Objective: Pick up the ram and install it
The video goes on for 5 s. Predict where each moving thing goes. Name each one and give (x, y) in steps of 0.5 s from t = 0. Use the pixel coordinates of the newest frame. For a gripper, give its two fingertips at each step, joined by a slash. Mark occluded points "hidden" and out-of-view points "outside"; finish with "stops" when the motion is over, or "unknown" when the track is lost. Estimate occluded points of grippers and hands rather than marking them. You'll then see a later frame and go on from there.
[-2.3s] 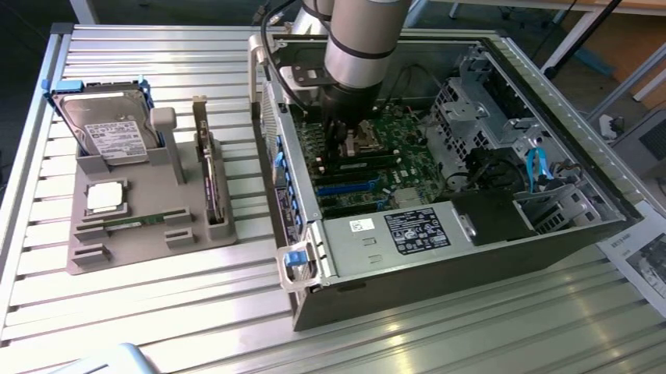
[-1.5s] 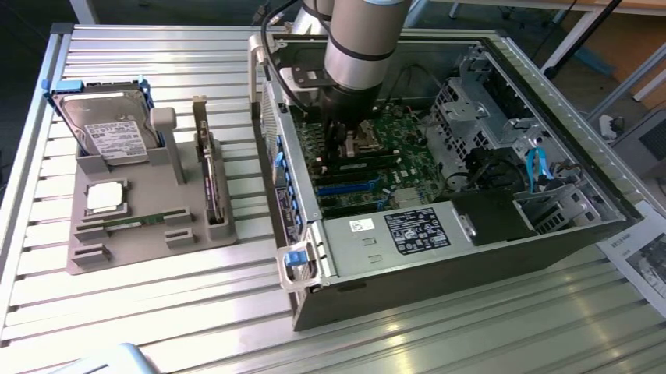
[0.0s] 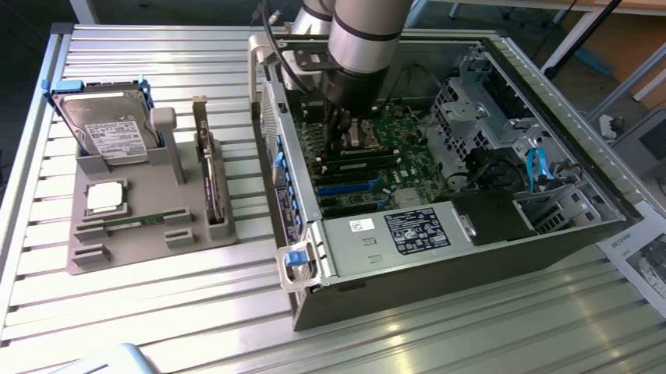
black robot gripper: (329, 155)/(335, 156) (330, 150)/(336, 151) (331, 144)/(337, 145) (333, 140)/(339, 141) (336, 136)/(342, 137) (346, 135)/(352, 136) (358, 134)/(364, 135) (369, 133)/(375, 134) (380, 132)/(386, 133) (384, 132)/(390, 133) (386, 129)/(392, 130)

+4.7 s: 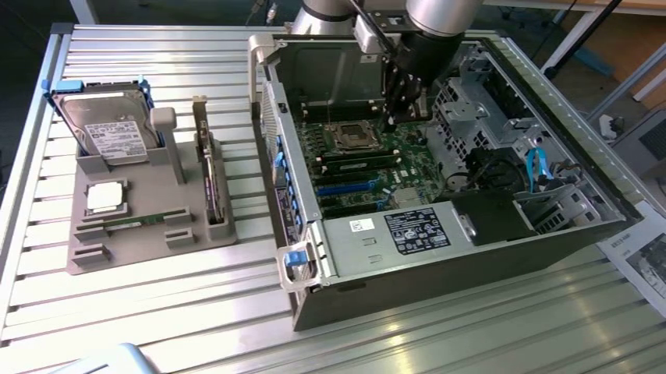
black robot gripper: (385, 132)/(391, 133) (387, 127)/(393, 128) (389, 122)/(395, 123) (391, 117)/(397, 118) (393, 113)/(399, 114) stops

